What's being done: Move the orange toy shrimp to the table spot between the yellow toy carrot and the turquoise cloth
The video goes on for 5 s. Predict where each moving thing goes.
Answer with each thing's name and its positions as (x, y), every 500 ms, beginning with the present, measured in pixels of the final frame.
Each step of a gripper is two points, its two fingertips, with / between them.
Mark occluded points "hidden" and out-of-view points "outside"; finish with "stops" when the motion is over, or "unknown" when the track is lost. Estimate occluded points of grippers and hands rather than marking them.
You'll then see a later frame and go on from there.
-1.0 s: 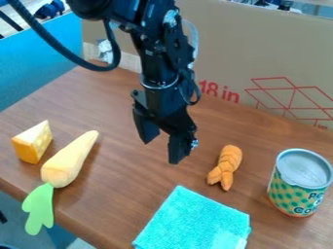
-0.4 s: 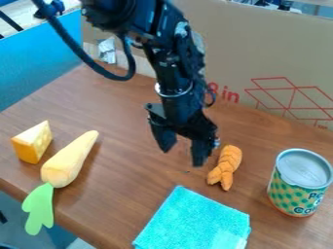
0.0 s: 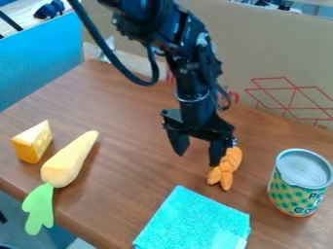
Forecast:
orange toy shrimp: (226, 166) (226, 166) (226, 163) (200, 161) (175, 160) (149, 159) (120, 179) (98, 200) (103, 203) stops
black robot gripper: (181, 154)/(214, 166) (192, 158)/(227, 170) (203, 165)/(235, 177) (182, 164)/(208, 176) (162, 164)/(182, 174) (141, 164)/(156, 173) (113, 185)/(127, 194) (89, 202)/(105, 213) (91, 187)/(115, 203) (112, 166)/(139, 187) (161, 138)/(185, 162)

